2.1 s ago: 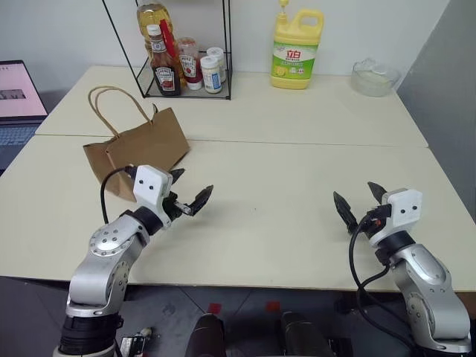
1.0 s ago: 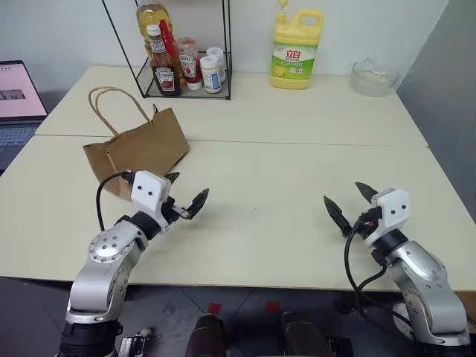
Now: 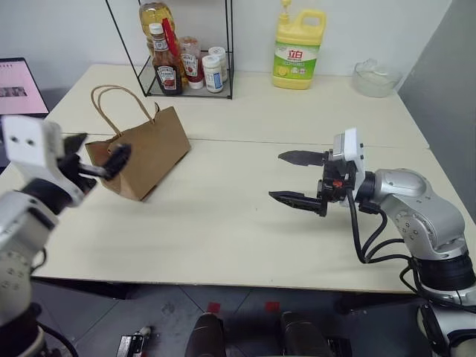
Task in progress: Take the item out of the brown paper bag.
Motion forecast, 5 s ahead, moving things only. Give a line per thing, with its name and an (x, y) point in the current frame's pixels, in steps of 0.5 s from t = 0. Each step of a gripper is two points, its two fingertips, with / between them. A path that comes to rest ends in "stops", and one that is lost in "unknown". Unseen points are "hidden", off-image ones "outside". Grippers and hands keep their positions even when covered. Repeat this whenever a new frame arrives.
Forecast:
brown paper bag: (138, 152) (138, 152) (138, 152) (138, 152) (138, 152) (153, 146) (181, 143) (208, 142) (224, 136) (223, 144) (222, 152)
left gripper: (130, 145)/(88, 134) (122, 125)/(85, 116) (126, 109)/(95, 101) (124, 101)/(106, 95) (118, 97)/(116, 96) (151, 84)/(149, 82) (187, 78)/(185, 75) (223, 80)/(222, 78) (248, 73)/(246, 71) (241, 87)/(239, 86) (234, 102)/(232, 100)
right gripper: (269, 193)/(278, 156) (263, 189)/(272, 150) (260, 187)/(271, 147) (260, 188)/(271, 147) (260, 188)/(271, 147) (266, 197)/(275, 154) (274, 206)/(284, 164) (285, 214)/(295, 173) (298, 216)/(311, 178) stops

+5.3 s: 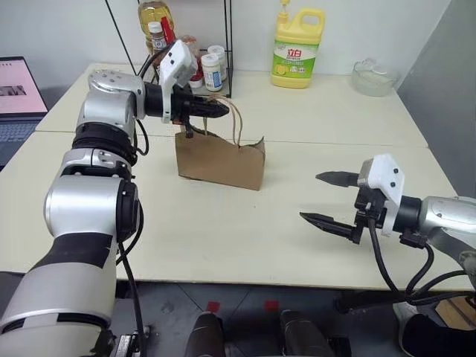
brown paper bag: (221, 157) (221, 157) (221, 157) (221, 157) (221, 157) (217, 164) (211, 190) (209, 197) stops
left gripper: (230, 111)/(228, 109) (222, 132)/(216, 115) (198, 141)/(187, 115) (170, 110)/(168, 106) (187, 100)/(186, 97) (200, 137)/(199, 135) (195, 197)/(193, 195) (190, 211)/(189, 208) (183, 228)/(174, 247) (183, 229)/(172, 252) (186, 225)/(176, 247)
right gripper: (299, 213)/(315, 176) (292, 212)/(306, 176) (283, 216)/(295, 177) (263, 205)/(279, 170) (260, 196)/(280, 161) (266, 202)/(284, 167) (270, 215)/(285, 178) (270, 239)/(278, 197) (265, 255)/(267, 210) stops

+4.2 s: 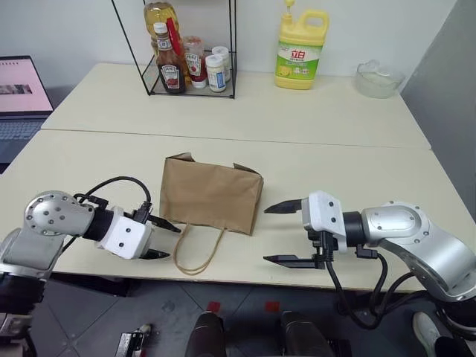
left gripper: (181, 231)/(170, 255) (185, 227)/(174, 250) (188, 223)/(177, 245) (190, 224)/(179, 246) (193, 227)/(182, 249) (199, 231)/(187, 252) (203, 231)/(193, 250) (210, 234)/(204, 247) (221, 226)/(219, 228) (227, 202)/(226, 204) (230, 202)/(228, 204)
right gripper: (263, 257)/(263, 211) (263, 258)/(264, 212) (264, 258)/(265, 212) (266, 259)/(266, 214) (268, 260)/(268, 215) (267, 260)/(267, 215) (267, 259)/(267, 214) (267, 257)/(268, 212) (264, 247)/(270, 236) (246, 236)/(262, 272) (219, 235)/(236, 262)

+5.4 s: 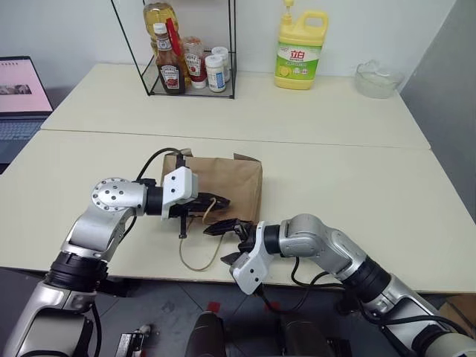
brown paper bag: (211, 192) (211, 192) (211, 192) (212, 190) (215, 186) (221, 181) (220, 178) (219, 177) (214, 180) (215, 175) (215, 174)
left gripper: (231, 202)/(229, 204) (231, 202)/(230, 204) (233, 202)/(231, 204) (234, 198)/(233, 200) (236, 176)/(234, 176) (237, 134)/(236, 132) (239, 115)/(237, 113) (235, 127)/(234, 125) (234, 133)/(232, 131) (235, 120)/(234, 118) (237, 118)/(236, 117)
right gripper: (203, 232)/(220, 259) (216, 242)/(233, 268) (205, 242)/(218, 262) (210, 245)/(215, 252) (213, 245)/(215, 247) (215, 244)/(216, 246) (217, 243)/(218, 246) (228, 222)/(234, 239) (254, 194)/(252, 219) (206, 160)/(209, 185) (203, 166)/(206, 191)

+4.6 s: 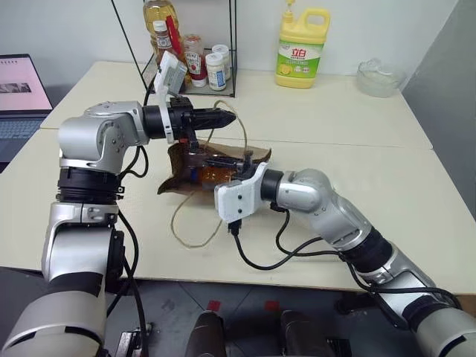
brown paper bag: (214, 173) (215, 175) (216, 177) (217, 180) (220, 184) (221, 185) (221, 186) (222, 186) (220, 184) (217, 178) (218, 172)
orange soda bottle: (225, 178) (223, 179) (220, 180) (219, 182) (221, 185) (222, 186) (222, 186) (221, 187) (216, 187) (213, 184) (285, 192)
left gripper: (237, 117)/(235, 115) (238, 119)/(236, 117) (239, 121)/(237, 119) (240, 124)/(239, 122) (243, 131)/(242, 129) (245, 134)/(243, 132) (246, 134)/(244, 132) (246, 135)/(245, 132) (244, 132)/(243, 130) (241, 128)/(239, 126) (243, 128)/(242, 126)
right gripper: (204, 160)/(206, 187) (203, 167)/(206, 192) (202, 175)/(207, 196) (203, 180)/(207, 200) (209, 176)/(210, 202) (212, 173)/(212, 203) (212, 174)/(212, 202) (211, 175)/(211, 201) (207, 174)/(208, 201) (207, 165)/(208, 201) (275, 176)/(277, 207)

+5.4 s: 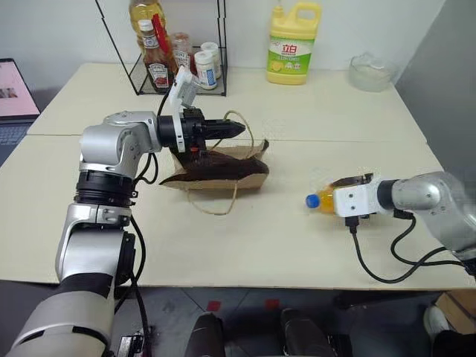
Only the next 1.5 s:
brown paper bag: (219, 168) (228, 167) (237, 155) (246, 138)
left gripper: (245, 128)/(244, 126) (245, 127)/(244, 125) (240, 118)/(234, 109) (230, 106)/(212, 83)
right gripper: (329, 184)/(332, 211) (315, 182)/(321, 216) (286, 184)/(294, 139) (283, 169)/(297, 126)

